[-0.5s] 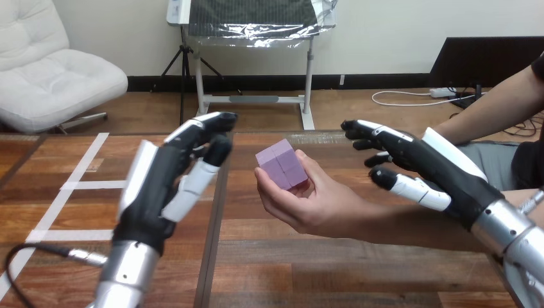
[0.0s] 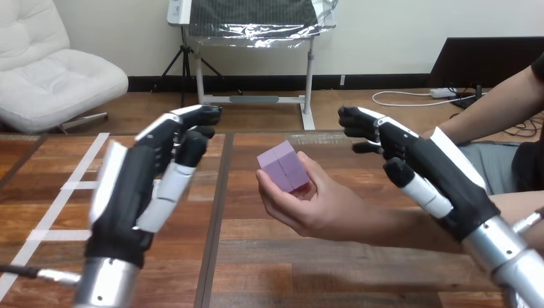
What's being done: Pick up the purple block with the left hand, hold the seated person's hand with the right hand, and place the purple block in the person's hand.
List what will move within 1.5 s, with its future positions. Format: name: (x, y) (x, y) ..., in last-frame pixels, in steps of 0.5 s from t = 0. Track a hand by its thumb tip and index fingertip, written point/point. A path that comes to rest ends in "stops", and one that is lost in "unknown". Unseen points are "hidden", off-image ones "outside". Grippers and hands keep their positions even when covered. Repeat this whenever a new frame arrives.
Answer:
purple block: (283, 167) (285, 174) (273, 187) (258, 198)
left robot hand: (199, 135)/(221, 111) (169, 146)/(205, 109) (143, 158)/(186, 118) (130, 162)/(177, 124)
right robot hand: (390, 163)/(340, 111) (409, 172)/(344, 99) (427, 184)/(353, 96) (433, 192)/(357, 101)
person's hand: (299, 152)/(258, 172) (300, 160)/(260, 180) (287, 172)/(249, 192) (270, 182)/(235, 203)

